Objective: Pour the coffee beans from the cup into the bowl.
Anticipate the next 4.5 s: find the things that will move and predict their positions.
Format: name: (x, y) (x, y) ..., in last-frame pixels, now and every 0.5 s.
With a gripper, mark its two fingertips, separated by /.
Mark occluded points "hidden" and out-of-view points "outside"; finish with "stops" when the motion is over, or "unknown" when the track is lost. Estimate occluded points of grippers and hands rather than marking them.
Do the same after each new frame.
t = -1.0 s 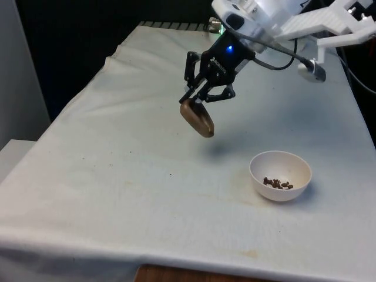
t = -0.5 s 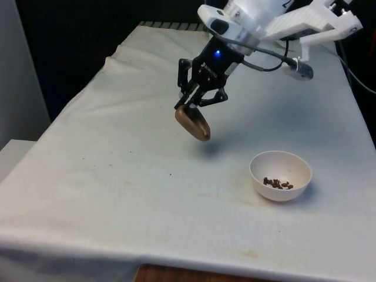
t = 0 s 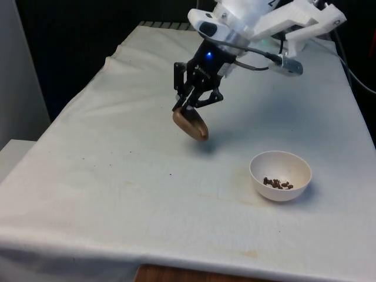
brown wooden cup: (191, 124) (189, 125) (186, 125) (184, 125) (182, 124) (180, 123) (178, 122) (176, 120) (175, 125) (175, 125)
black robot gripper: (175, 110)/(182, 114) (173, 113)/(179, 116) (171, 114)/(177, 117) (169, 115)/(175, 118) (167, 115)/(173, 118) (165, 116)/(171, 118) (164, 115)/(169, 117) (163, 113)/(167, 116) (155, 106)/(178, 116) (152, 92)/(179, 102)

